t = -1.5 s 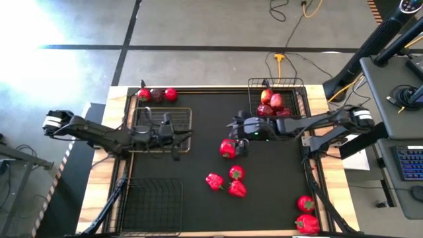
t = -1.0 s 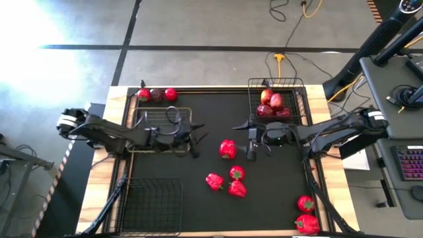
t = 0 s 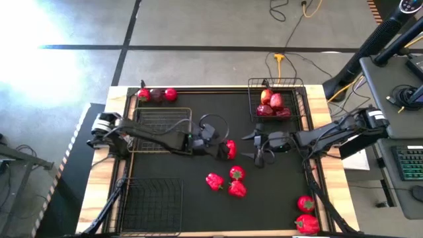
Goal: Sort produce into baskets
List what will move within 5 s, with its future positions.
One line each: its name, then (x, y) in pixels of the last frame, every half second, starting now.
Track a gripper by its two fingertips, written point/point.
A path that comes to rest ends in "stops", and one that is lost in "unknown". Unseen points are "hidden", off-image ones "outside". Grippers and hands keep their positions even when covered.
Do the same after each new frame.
red bell pepper: (228, 149) (228, 147) (228, 145) (228, 143) (228, 143) (227, 143) (226, 143) (227, 143) (227, 145) (227, 147) (220, 134)
left gripper: (225, 138)/(227, 158) (226, 137)/(228, 156) (226, 136)/(229, 154) (226, 136)/(230, 153) (226, 136)/(230, 152) (226, 135)/(229, 152) (225, 135)/(228, 151) (224, 135)/(228, 152) (223, 137)/(227, 154) (222, 139)/(227, 156) (214, 125)/(220, 143)
right gripper: (241, 138)/(241, 154) (238, 138)/(238, 153) (236, 137)/(235, 151) (235, 137)/(233, 151) (234, 137)/(233, 151) (234, 138)/(233, 151) (234, 138)/(233, 151) (234, 138)/(233, 151) (234, 138)/(233, 151) (234, 138)/(233, 151) (246, 130)/(242, 145)

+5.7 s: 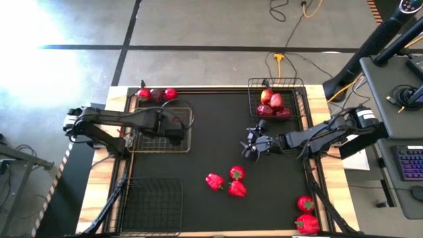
red bell pepper: (171, 126) (166, 132) stops
red bell pepper: (214, 181) (214, 181) (214, 181) (214, 181) (214, 181) hidden hidden hidden (213, 165) (171, 123) hidden
left gripper: (171, 118)/(172, 135) (168, 121)/(169, 139) (169, 118)/(170, 138) (202, 141)/(202, 165) (215, 169)/(211, 190) (215, 171)/(211, 192) (217, 173)/(208, 190) (215, 174)/(209, 189) (215, 158)/(210, 174) (173, 117)/(169, 132) (159, 124)/(157, 139)

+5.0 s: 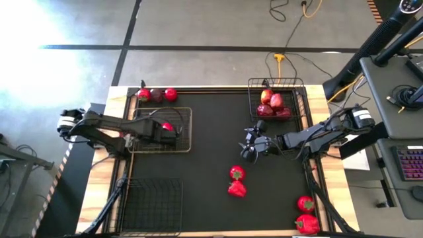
red bell pepper: (167, 132) (174, 130) stops
red bell pepper: (237, 189) (237, 189) (237, 189) (237, 189) (237, 189) (237, 189) (236, 189) (235, 189) (220, 170) (202, 147) (187, 129)
red tomato: (237, 173) (237, 173) (237, 173) (237, 173) (237, 173) (238, 173) (238, 168) (237, 163) (237, 163) (238, 165) (238, 167)
silver wire basket: (163, 130) (169, 128) stops
left gripper: (159, 124)/(157, 139) (162, 122)/(160, 139) (177, 124)/(175, 144) (201, 140)/(200, 161) (227, 163)/(224, 184) (235, 175)/(230, 196) (237, 178)/(232, 198) (237, 180)/(232, 197) (222, 162)/(218, 178) (203, 140)/(200, 156) (188, 122)/(186, 137)
right gripper: (244, 130)/(238, 143) (244, 130)/(238, 143) (244, 130)/(238, 143) (246, 133)/(240, 147) (249, 140)/(244, 154) (252, 151)/(247, 165) (254, 156)/(248, 170) (254, 154)/(248, 168) (254, 152)/(249, 167) stops

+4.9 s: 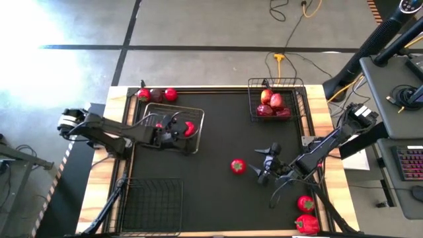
red bell pepper: (187, 129) (186, 128) (185, 128) (184, 128) (182, 128) (180, 128) (190, 138) (189, 138) stops
left gripper: (188, 122)/(186, 138) (187, 121)/(185, 137) (187, 121)/(184, 137) (186, 120)/(182, 136) (184, 120)/(180, 137) (184, 119)/(180, 138) (187, 134)/(181, 149) (189, 149)/(185, 162) (191, 162)/(189, 172) (193, 160)/(196, 169) (195, 158)/(203, 167)
right gripper: (254, 150)/(249, 165) (254, 149)/(248, 163) (254, 147)/(247, 161) (254, 146)/(246, 159) (248, 151)/(243, 165) (252, 146)/(245, 159) (257, 149)/(249, 163) (270, 173)/(265, 187) (282, 193)/(280, 207) (290, 201)/(290, 216) (297, 209)/(300, 225)

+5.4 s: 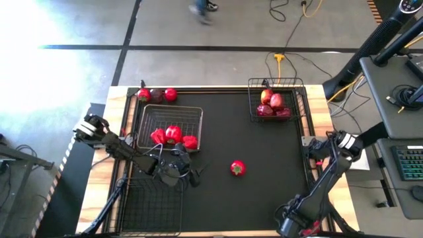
large red bell pepper: (309, 225) (299, 222) (260, 208) (236, 202) (218, 197) (214, 195) (214, 195) (213, 194) (214, 196) (213, 185) (211, 170)
left gripper: (197, 157)/(209, 165) (197, 154)/(208, 163) (200, 149)/(208, 163) (206, 155)/(204, 174) (215, 167)/(205, 189) (223, 182)/(209, 201) (215, 184)/(202, 203) (216, 185)/(204, 204) (219, 188)/(208, 204) (217, 177)/(207, 193) (214, 162)/(206, 179)
right gripper: (303, 215)/(309, 233) (296, 213)/(300, 230) (261, 198)/(262, 216) (245, 188)/(244, 204) (242, 170)/(237, 187) (257, 150)/(247, 172) (264, 141)/(257, 168) (261, 143)/(257, 169) stops

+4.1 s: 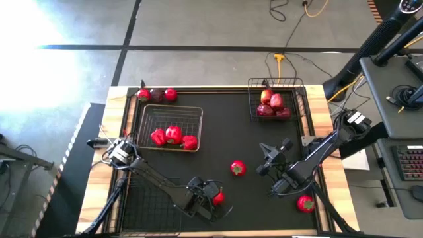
large red bell pepper: (214, 196) (212, 182) (210, 167) hidden hidden hidden hidden (166, 126) stops
left gripper: (219, 188)/(208, 204) (216, 174)/(207, 190) (213, 159)/(206, 176) (197, 143)/(192, 159) (181, 126)/(178, 143) (169, 117)/(168, 134) (168, 116)/(167, 135) (197, 132)/(197, 154) (220, 146)/(218, 168) (234, 157)/(230, 177) (236, 160)/(230, 178)

